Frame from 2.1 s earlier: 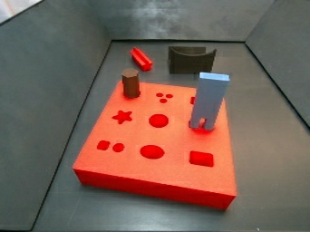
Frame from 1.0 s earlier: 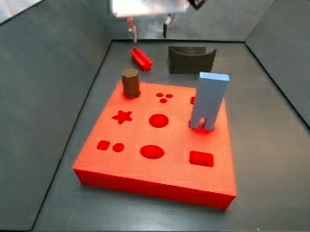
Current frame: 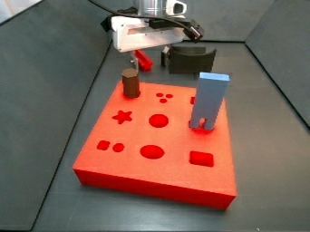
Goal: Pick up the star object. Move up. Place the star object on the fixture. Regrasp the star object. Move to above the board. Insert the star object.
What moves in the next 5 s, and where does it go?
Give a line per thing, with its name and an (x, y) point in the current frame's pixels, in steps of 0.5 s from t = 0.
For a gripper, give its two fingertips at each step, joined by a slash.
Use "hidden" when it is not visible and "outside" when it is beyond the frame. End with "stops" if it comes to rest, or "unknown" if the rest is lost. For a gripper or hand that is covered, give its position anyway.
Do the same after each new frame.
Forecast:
red star peg: (142, 59) (146, 58) (146, 58) (147, 56) (147, 46) (148, 32) (149, 14) (153, 1) (167, 2) (179, 2) (188, 2)
gripper: (163, 66)/(139, 71) (156, 64)/(142, 67) (154, 64)/(144, 66) (155, 63)/(145, 65) (156, 52)/(145, 55) (157, 38)/(146, 40) (157, 17)/(145, 19) (159, 3)/(146, 4) (174, 5)/(160, 6) (189, 8)/(174, 8) (200, 8)/(185, 9)

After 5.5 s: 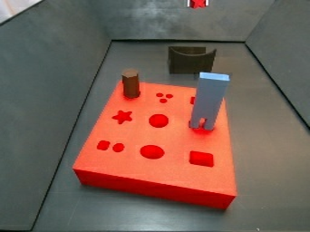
red star peg: (198, 2) (196, 4) (194, 17) (193, 33) (192, 45) (192, 49) stops
gripper: (206, 7)/(191, 8) (205, 6)/(190, 7) (206, 6)/(190, 7) (202, 32)/(188, 32) (200, 55)/(187, 54) (206, 56)/(181, 55) (213, 40)/(182, 39) (217, 18)/(184, 18) (223, 2)/outside (222, 3)/outside (220, 2)/outside

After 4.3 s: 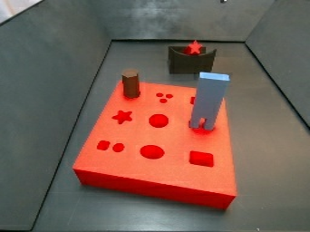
red star peg: (193, 49) (193, 49) (193, 49) (193, 49) (193, 49) (193, 49) (193, 49) (193, 49) (192, 49) (193, 37) (196, 16)
gripper: (222, 3)/outside (221, 3)/outside (219, 0)/outside outside outside outside (209, 17)/(178, 16) (206, 37)/(176, 37) (204, 52)/(176, 51) (199, 39)/(186, 39) (204, 15)/(190, 15)

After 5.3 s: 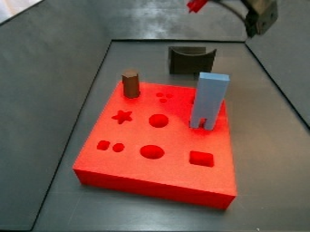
red star peg: (198, 2) hidden hidden hidden hidden hidden hidden (130, 8) (128, 26) (125, 54) (121, 79)
gripper: (207, 0)/(192, 1) outside outside outside outside outside outside outside (143, 10)/(116, 9) (139, 54)/(116, 52) (133, 76)/(113, 71)

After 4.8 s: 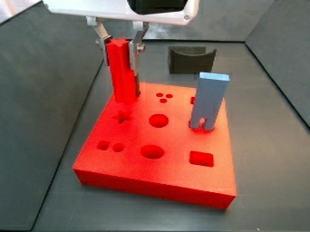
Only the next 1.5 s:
red star peg: (122, 72) (119, 90) (119, 92) (119, 93)
gripper: (135, 68)/(114, 65) (131, 87)/(113, 81) (131, 90)/(115, 83) (130, 90)/(115, 83)

